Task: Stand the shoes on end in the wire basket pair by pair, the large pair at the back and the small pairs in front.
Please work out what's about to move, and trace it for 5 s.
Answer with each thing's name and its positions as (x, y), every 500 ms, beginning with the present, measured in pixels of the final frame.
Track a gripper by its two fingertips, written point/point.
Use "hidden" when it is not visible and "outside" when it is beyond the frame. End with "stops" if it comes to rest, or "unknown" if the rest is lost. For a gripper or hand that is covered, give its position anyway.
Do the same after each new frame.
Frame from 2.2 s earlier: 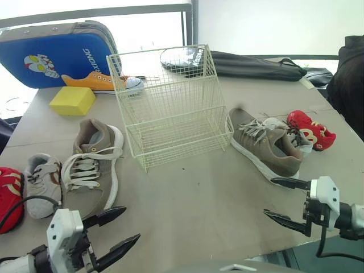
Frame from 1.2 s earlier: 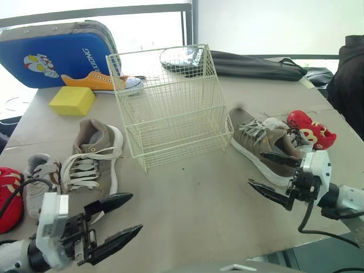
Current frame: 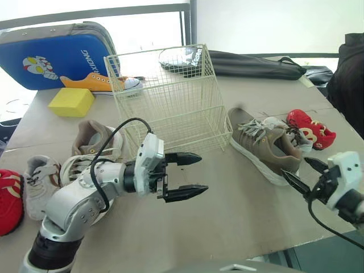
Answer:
large taupe sneaker: (265, 146) (264, 144) (276, 153) (281, 153) (224, 142) (199, 139) (193, 93) (193, 81) (204, 69) (223, 27) (195, 12)
large taupe sneaker: (90, 173) (91, 173) (93, 172) (88, 175) (85, 179) (85, 178) (86, 177) (86, 177) (85, 178) (82, 181) (80, 182)
small white sneaker with brown laces: (289, 135) (290, 135) (292, 135) (285, 134) (283, 133) (283, 134) (284, 135) (283, 135) (282, 134) (279, 133) (278, 133)
small white sneaker with brown stripe: (42, 187) (43, 186) (45, 185) (38, 189) (33, 192) (33, 192) (36, 191) (35, 191) (33, 193) (29, 196) (27, 198)
small red sneaker: (311, 130) (312, 130) (315, 130) (308, 127) (306, 125) (307, 126) (308, 127) hidden hidden (301, 125) (299, 124)
left gripper: (202, 159)/(209, 187) (198, 157)/(207, 185) (197, 145)/(205, 168) (201, 125)/(204, 138) (202, 126)/(203, 137) (190, 122)/(196, 130) (176, 94)/(184, 100) (175, 85)/(187, 94) (169, 93)/(184, 106) (134, 127)/(154, 140) (122, 133)/(149, 148)
right gripper: (304, 158)/(282, 170) (298, 153)/(281, 160) (307, 159)/(299, 165) outside (291, 106)/(276, 106) (262, 97)/(250, 103) (236, 90)/(234, 113) (216, 97)/(214, 111) (225, 81)/(221, 90) (245, 10)/(239, 22) (222, 2)/(216, 4)

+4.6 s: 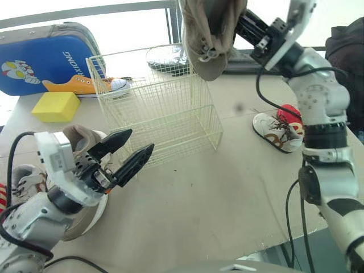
large taupe sneaker: (212, 26) (191, 9) (176, 26) (165, 40) (167, 51) (168, 54) (169, 55) (171, 55) stops
small white sneaker with brown stripe: (28, 197) (27, 198) (27, 198) (27, 198) (25, 199) (28, 198) (28, 198) (30, 196) (31, 195) (32, 195) (37, 196)
left gripper: (132, 130)/(154, 144) (120, 134)/(147, 149) (120, 131)/(148, 146) (121, 128)/(148, 143) (122, 128)/(149, 143) (124, 130)/(150, 145) (140, 138)/(162, 158) (164, 147)/(179, 171) (135, 160)/(147, 176) (84, 169)/(91, 173) (77, 173)/(80, 175)
right gripper: (232, 9)/(226, 20) (219, 0)/(213, 0) (202, 25)/(196, 28) (188, 44)/(182, 49) (185, 58)/(180, 63) (193, 66)/(182, 73) (222, 75)/(209, 89) (249, 98)/(235, 120) (241, 125)/(232, 158) (222, 135)/(222, 178) (220, 140)/(222, 188)

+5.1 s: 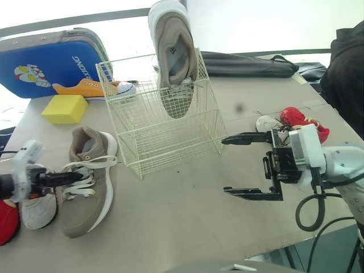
large taupe sneaker: (173, 57) (175, 55) (177, 55) (175, 55) (183, 55) stops
large taupe sneaker: (89, 181) (85, 177) (80, 54) (117, 23) (138, 47) (137, 55) (138, 63) stops
small white sneaker with brown stripe: (39, 196) (32, 193) (34, 192) (31, 195) (39, 188) (38, 188) (40, 188) stops
left gripper: (80, 175)/(83, 176) (65, 173)/(68, 175) (55, 56)/(59, 59) (73, 0)/(82, 0) (115, 58)/(126, 61) (115, 80)/(133, 85) (135, 115)/(152, 126) (190, 155)/(200, 178) (204, 166)/(212, 193) (204, 166)/(213, 193) (202, 163)/(212, 189)
right gripper: (221, 142)/(223, 189) (224, 135)/(225, 180) (221, 129)/(221, 172) (230, 122)/(225, 165) (246, 102)/(231, 143) (252, 99)/(233, 137) (258, 103)/(238, 137) (306, 145)/(282, 165) (343, 143)/(318, 155) (334, 138)/(311, 150) (314, 137)/(294, 147)

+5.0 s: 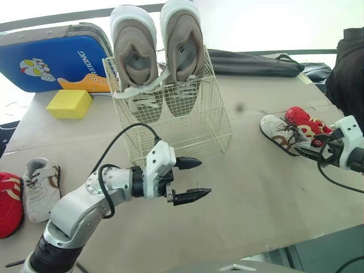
large taupe sneaker: (181, 56) (181, 56) (180, 56) (176, 56) (175, 55) (176, 55) (176, 55) (175, 56) stops
large taupe sneaker: (137, 65) (137, 65) (135, 65) (131, 65) (129, 65) (131, 65) (131, 65) (130, 65) (130, 65) (129, 65) (127, 66)
small white sneaker with brown laces: (286, 135) (287, 137) (282, 145) (237, 149) (198, 137) (187, 120) (200, 112) (216, 80) (215, 70) (203, 77) (199, 94)
small white sneaker with brown stripe: (42, 189) (42, 189) (41, 191) (35, 193) (32, 194) (33, 194) (33, 194) (33, 194) (33, 194) (32, 195) (31, 196)
small red sneaker: (309, 127) (309, 127) (309, 125) (305, 124) (304, 124) (305, 125) (304, 125) (304, 125) stops
left gripper: (202, 163)/(212, 189) (205, 153)/(214, 181) (207, 140)/(214, 163) (204, 141)/(212, 158) (191, 133)/(200, 142) (178, 122)/(187, 126) (177, 131)/(187, 140) (157, 145)/(171, 160) (152, 152)/(169, 173) (150, 150)/(168, 170) (140, 152)/(157, 171)
right gripper: (314, 137)/(294, 147) (299, 145)/(291, 151) (303, 145)/(298, 153) (262, 141)/(252, 139) (233, 130)/(225, 136) (218, 119)/(216, 140) (212, 111)/(207, 122) (227, 88)/(222, 96) (225, 74)/(221, 84) (212, 72)/(208, 88) (209, 86)/(204, 114)

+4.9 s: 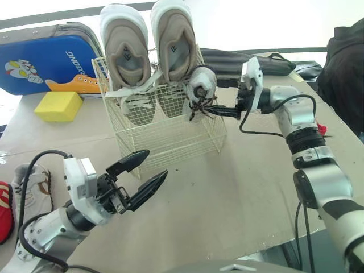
large taupe sneaker: (173, 56) (170, 56) (167, 56) (166, 56) (170, 57) (176, 57) (184, 56) stops
large taupe sneaker: (128, 65) (124, 66) (120, 67) (118, 67) (123, 67) (131, 67) (141, 63) (143, 64) (144, 65) (145, 67) (142, 67)
small white sneaker with brown laces: (200, 93) (197, 95) (194, 97) (192, 98) (196, 97) (201, 98) (207, 96) stops
small white sneaker with brown stripe: (32, 196) (29, 199) (25, 203) (24, 205) (28, 201) (37, 171) (85, 85) (143, 76) (152, 87) (155, 98) (154, 101)
small red sneaker: (302, 124) (299, 123) (297, 122) (295, 122) (298, 123) (303, 125) (308, 127) stops
left gripper: (150, 151)/(168, 171) (102, 158)/(116, 171) (55, 165)/(65, 171) (17, 174)/(23, 175) (17, 194)/(22, 197) (34, 178)/(40, 182) (84, 98)/(92, 102) (129, 86)/(139, 93) (136, 92)/(149, 106) (150, 107)/(167, 124) (178, 127)/(192, 147)
right gripper: (209, 82)/(203, 109) (209, 102)/(209, 136) (209, 121)/(214, 164) (209, 137)/(219, 186) (210, 135)/(218, 184) (213, 132)/(219, 180) (225, 125)/(226, 169) (237, 117)/(231, 159) (240, 115)/(232, 156) (254, 119)/(244, 156) (289, 131)/(271, 155)

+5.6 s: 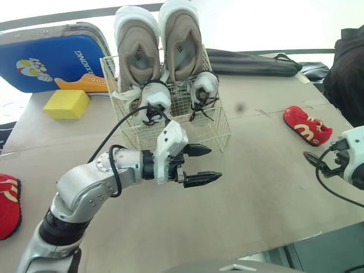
small red sneaker: (307, 126) (308, 126) (309, 127) (279, 126) (241, 124) (203, 123) (196, 124) (196, 126) (202, 93) (205, 81) (199, 111)
left gripper: (212, 150)/(222, 174) (213, 146)/(223, 171) (214, 142)/(225, 167) (207, 138)/(217, 157) (198, 133)/(206, 145) (188, 128)/(195, 133) (187, 128)/(193, 132) (187, 129)/(194, 135) (170, 141)/(179, 151) (154, 154)/(164, 169) (154, 155)/(165, 172)
right gripper: (330, 144)/(304, 153) (324, 137)/(309, 148) (319, 130)/(315, 143) (298, 120)/(296, 136) (273, 110)/(272, 128) (249, 99)/(248, 119) (231, 106)/(229, 122) (216, 117)/(213, 127) (219, 95)/(214, 104) (221, 84)/(217, 93) (210, 106)/(209, 114)

